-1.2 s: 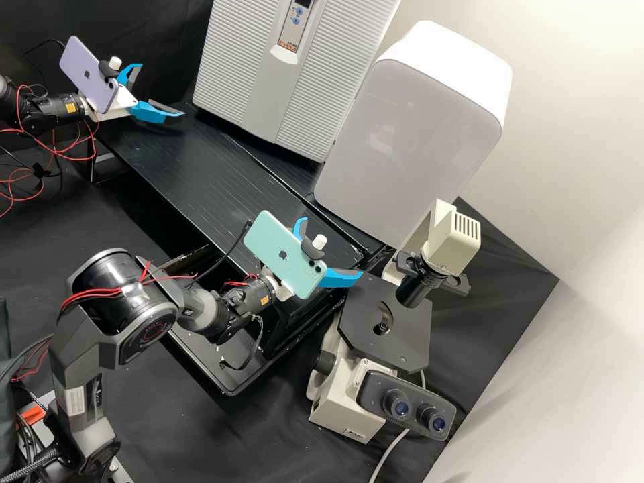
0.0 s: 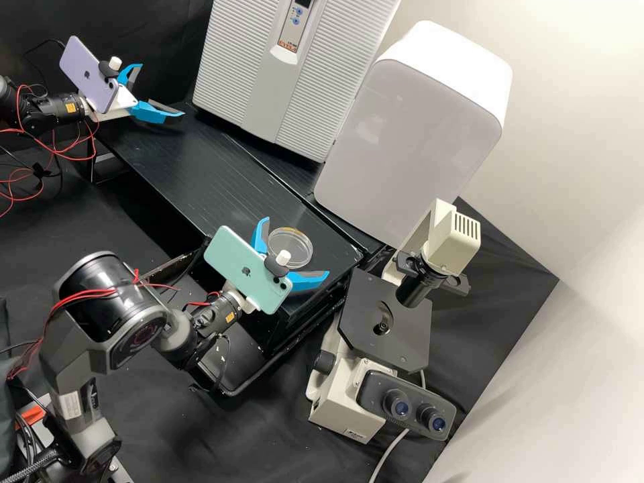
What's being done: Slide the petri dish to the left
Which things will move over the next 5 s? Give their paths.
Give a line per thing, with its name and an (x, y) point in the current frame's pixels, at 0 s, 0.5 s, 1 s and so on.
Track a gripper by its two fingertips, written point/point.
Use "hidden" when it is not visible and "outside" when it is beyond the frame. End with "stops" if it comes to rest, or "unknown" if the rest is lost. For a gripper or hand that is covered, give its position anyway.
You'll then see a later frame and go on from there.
clear petri dish: (289, 248) (288, 246) (287, 244) (287, 244) (287, 244) (287, 244) (286, 242) (285, 240) (263, 224) hidden hidden
robot's right gripper: (327, 276)/(268, 221) (309, 273)/(249, 223) (303, 261)/(240, 217) (314, 272)/(254, 224) (313, 266)/(253, 218) (308, 256)/(260, 219) (308, 258)/(260, 220) (307, 258)/(260, 220) (297, 249)/(249, 212) (245, 205)/(188, 175) (215, 171)/(153, 146)

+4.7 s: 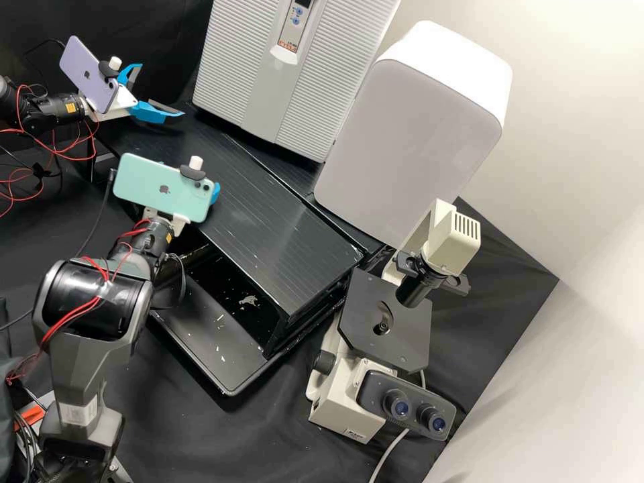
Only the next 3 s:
robot's right gripper: (218, 187)/(157, 163) (221, 171)/(161, 145) (229, 173)/(172, 148) (219, 157)/(161, 136) (222, 157)/(147, 135) (232, 165)/(159, 142) (238, 149)/(158, 113)

